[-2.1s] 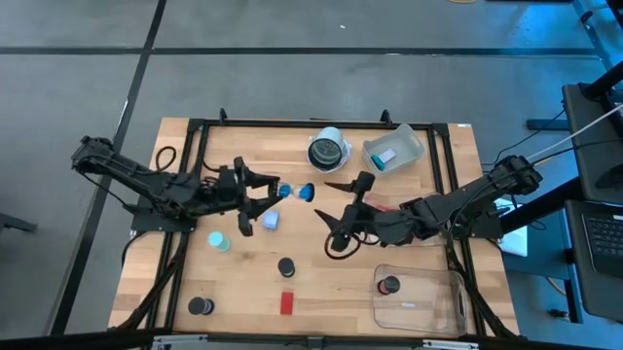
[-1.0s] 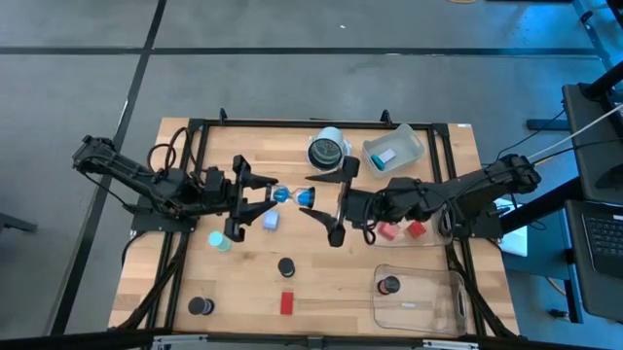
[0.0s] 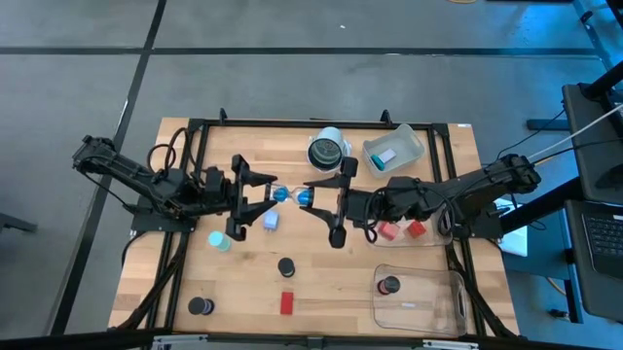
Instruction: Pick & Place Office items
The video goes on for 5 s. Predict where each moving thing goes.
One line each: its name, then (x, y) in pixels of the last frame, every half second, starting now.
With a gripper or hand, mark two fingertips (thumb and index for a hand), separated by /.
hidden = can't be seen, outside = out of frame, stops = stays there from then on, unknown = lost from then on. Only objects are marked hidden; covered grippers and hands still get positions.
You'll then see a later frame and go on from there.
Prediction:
blue sand hourglass: (291, 195) (303, 206) (314, 217) hidden hidden hidden hidden hidden hidden (409, 293) (409, 293)
human hand: outside outside outside outside outside outside outside outside (72, 156)/(78, 160) (80, 94)/(87, 102) (107, 30)/(113, 35)
robot's left gripper: (278, 178)/(278, 200) (270, 159)/(275, 181) (251, 139)/(268, 155) (249, 147)/(266, 160) (247, 152)/(263, 164) (254, 165)/(268, 179) (260, 172)/(272, 187) (259, 171)/(272, 185) (258, 170)/(271, 184) (272, 208)/(275, 228) (283, 248)/(280, 269)
robot's right gripper: (300, 206)/(303, 185) (301, 194)/(307, 174) (322, 223)/(326, 207) (390, 265)/(401, 255) (426, 295)/(442, 289) (416, 299)/(431, 293) (408, 293)/(421, 284) (406, 296)/(418, 286) (409, 296)/(425, 282) (397, 276)/(412, 261) (372, 245)/(385, 227)

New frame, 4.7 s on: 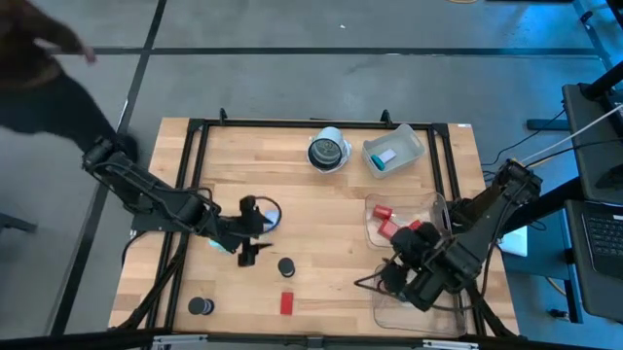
white sand hourglass: (286, 267) (286, 267) (286, 267) (286, 267) (286, 268) (291, 263) (292, 253) (281, 256) (278, 256) (283, 249) (286, 247)
human hand: (86, 53)/(92, 63) (121, 15)/(127, 17) outside outside outside outside outside outside outside outside outside
robot's left gripper: (273, 224)/(274, 244) (286, 259)/(281, 281) (289, 252)/(288, 276) (290, 254)/(287, 277) (290, 260)/(287, 278) (292, 257)/(291, 272) (297, 240)/(297, 258) (262, 254)/(261, 275) (261, 248)/(263, 268) (264, 243)/(266, 264) (267, 240)/(270, 260)
robot's right gripper: (384, 259)/(398, 243) (366, 243)/(380, 224) (364, 241)/(378, 221) (364, 241)/(378, 221) (364, 241)/(378, 221) (364, 240)/(378, 221) (338, 248)/(349, 227) (307, 261)/(302, 233) (303, 265)/(291, 236) (302, 263)/(290, 234) (300, 257)/(292, 238)

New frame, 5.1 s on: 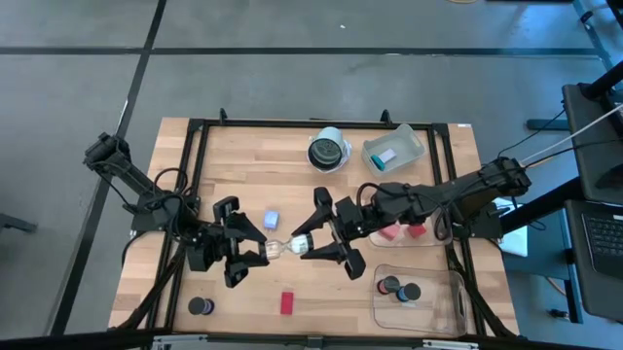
white sand hourglass: (286, 247) (283, 241) (285, 225) (319, 240) (353, 261) (376, 290) hidden hidden hidden hidden hidden
robot's left gripper: (267, 241)/(270, 261) (268, 236)/(271, 259) (275, 209)/(282, 232) (276, 195)/(284, 215) (255, 192)/(267, 208) (259, 206)/(267, 221) (264, 217)/(272, 232) stops
robot's right gripper: (299, 256)/(292, 236) (297, 251)/(291, 232) (295, 239)/(293, 221) (317, 217)/(321, 204) (358, 272)/(365, 262) (396, 305)/(407, 298) (445, 313)/(461, 306) (425, 300)/(438, 292) stops

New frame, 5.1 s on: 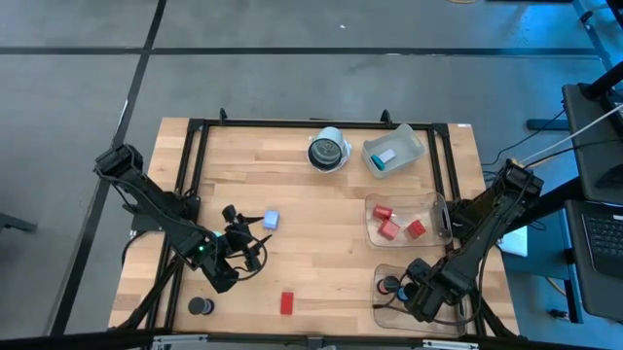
teal hourglass: (219, 241) hidden hidden (219, 241) (219, 241) hidden hidden hidden hidden (243, 232) (283, 212)
robot's left gripper: (265, 218)/(272, 234) (265, 218)/(272, 234) (268, 219)/(277, 234) (261, 202)/(272, 219) (238, 203)/(250, 218) (224, 214)/(238, 228) (216, 225)/(231, 238) (212, 232)/(226, 245) (213, 235)/(223, 244) (234, 224)/(243, 234) (272, 203)/(279, 217)
robot's right gripper: (426, 304)/(440, 291) (432, 301)/(446, 287) (390, 267)/(401, 251) (379, 253)/(388, 235) (371, 236)/(382, 218) (367, 229)/(379, 212) (367, 229)/(378, 212) (366, 229)/(377, 212) (366, 229)/(377, 212) (363, 226)/(376, 210) (342, 225)/(351, 202)

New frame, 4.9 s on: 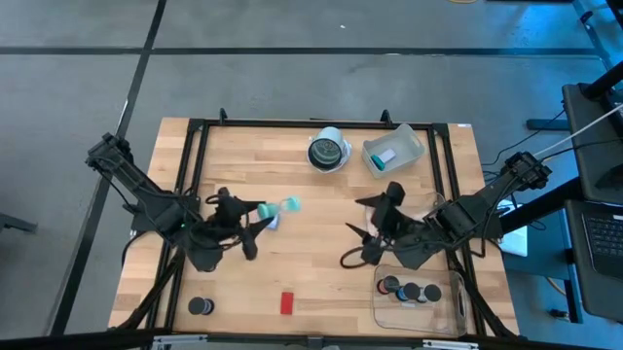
teal hourglass: (278, 208) (301, 229) (305, 233) (310, 238) (318, 235) (330, 229) (360, 253) (406, 308) hidden hidden hidden
robot's left gripper: (266, 204)/(274, 217) (288, 221)/(291, 239) (293, 231)/(294, 251) (298, 229)/(297, 250) (299, 227)/(299, 247) (299, 224)/(299, 252) (286, 222)/(291, 246) (271, 215)/(280, 234) stops
robot's right gripper: (347, 223)/(356, 201) (324, 242)/(329, 215) (319, 254)/(321, 225) (318, 255)/(318, 226) (316, 250)/(316, 230) (317, 244)/(318, 225) (365, 253)/(372, 243) (414, 317)/(426, 312) (428, 328)/(441, 322) (426, 311)/(439, 306) (426, 307)/(439, 301)

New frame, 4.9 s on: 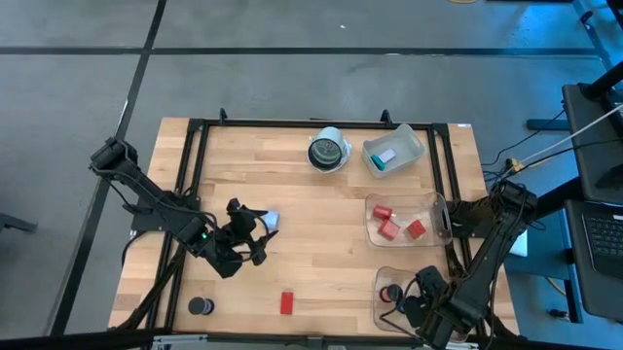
robot's left gripper: (269, 212)/(278, 230) (269, 212)/(278, 230) (269, 212)/(278, 230) (269, 212)/(278, 230) (269, 212)/(278, 230) (269, 212)/(278, 230) (272, 217)/(280, 236) (270, 246)/(275, 265) (245, 244)/(256, 258) (230, 246)/(243, 257) (256, 211)/(271, 222)
robot's right gripper: (428, 305)/(441, 300) (426, 321)/(439, 315) (424, 324)/(437, 318) (424, 324)/(436, 318) (424, 324)/(437, 318) (421, 323)/(436, 316) (437, 330)/(453, 322) (408, 301)/(420, 291) (385, 281)/(394, 267) (374, 265)/(382, 249) (368, 254)/(376, 239)

